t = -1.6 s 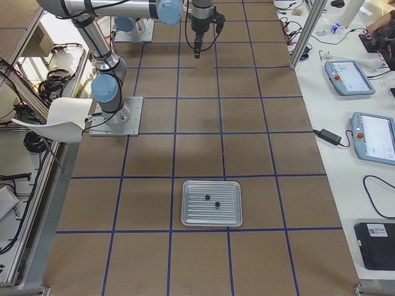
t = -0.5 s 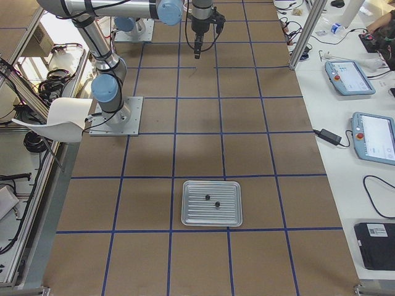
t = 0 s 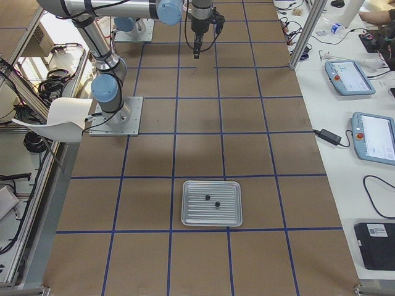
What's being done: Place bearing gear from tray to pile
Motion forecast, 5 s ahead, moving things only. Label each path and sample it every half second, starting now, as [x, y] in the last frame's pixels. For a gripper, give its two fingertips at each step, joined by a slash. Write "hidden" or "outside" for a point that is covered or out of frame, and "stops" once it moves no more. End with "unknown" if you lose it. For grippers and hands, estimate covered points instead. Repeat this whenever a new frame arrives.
robot's right gripper: [199, 46]/[196, 58] [199, 48]/[196, 60] [201, 63]/[199, 75] [204, 84]/[205, 98] [212, 118]/[217, 134] [213, 147]/[222, 163] [211, 166]/[221, 182] [207, 179]/[217, 195] [205, 185]/[215, 200] [204, 187]/[213, 201] [204, 188]/[212, 201]

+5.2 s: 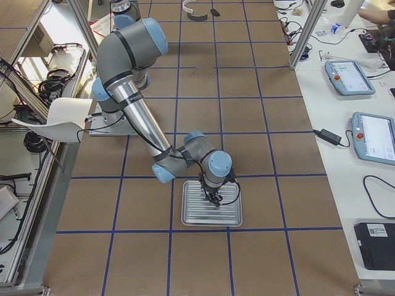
small black bearing gear: [207, 197] [208, 194] [208, 190] [214, 161] [223, 109] [221, 82] [213, 70] [204, 57] [202, 58] [201, 61] hidden
robot's right gripper: [204, 189]/[212, 201] [206, 193]/[208, 198] [207, 189]/[209, 193] [218, 152]/[221, 156] [227, 107]/[229, 111] [222, 72]/[223, 75] [213, 57]/[214, 60] [204, 54]/[205, 57] [200, 58]/[201, 61] [207, 55]/[209, 63] [219, 60]/[222, 71]

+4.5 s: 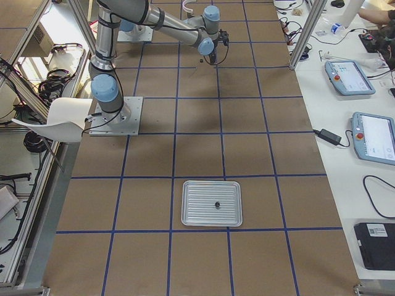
small black bearing gear: [201, 61] hidden hidden hidden hidden [201, 61] [204, 55] [207, 50] [209, 47] hidden hidden
robot's left gripper: outside outside [203, 12]/[205, 20] [202, 38]/[204, 47] [202, 49]/[203, 58] [202, 53]/[204, 61] [203, 56]/[204, 62] [206, 55]/[207, 58] [212, 40]/[212, 42] [211, 21]/[211, 23] [207, 9]/[207, 10]
robot's right gripper: [207, 55]/[209, 63] [219, 60]/[222, 71] [223, 82]/[227, 95] [216, 118]/[223, 134] [213, 149]/[222, 165] [220, 177]/[231, 194] [223, 188]/[234, 204] [221, 191]/[232, 207] [216, 195]/[225, 211] [214, 199]/[221, 210] [215, 203]/[218, 208]

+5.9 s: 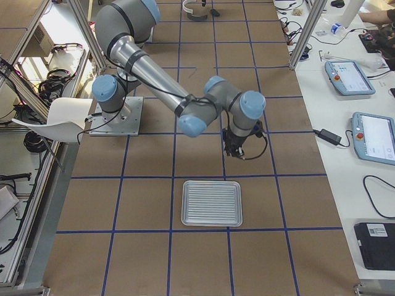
small black bearing gear: [228, 154] [228, 102] [222, 78] [212, 68] [202, 59] stops
robot's left gripper: [205, 5]/[205, 6] [205, 3]/[204, 7] outside outside outside outside outside outside [209, 11]/[209, 19] [203, 37]/[204, 45] [200, 47]/[202, 56]
robot's right gripper: [227, 152]/[229, 157] [229, 96]/[231, 100] [224, 64]/[225, 67] [214, 56]/[214, 58] [203, 56]/[203, 58] [200, 56]/[200, 58] [205, 54]/[205, 62] [213, 57]/[212, 68] [209, 59]/[209, 72] [206, 59]/[205, 72] [210, 52]/[210, 64]

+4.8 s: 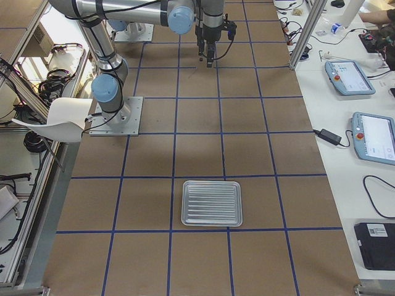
robot's left gripper: [200, 44]/[202, 53] [202, 50]/[204, 59] [203, 53]/[205, 61] [203, 58]/[203, 61] [204, 55]/[205, 58] [213, 38]/[213, 40] [214, 19]/[214, 22] [210, 4]/[209, 7] outside/[206, 2] [206, 3]/[205, 5] outside/[204, 5]

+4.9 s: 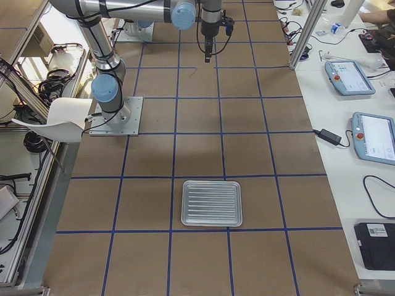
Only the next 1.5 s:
robot's left gripper: [206, 1]/[204, 6] outside outside outside

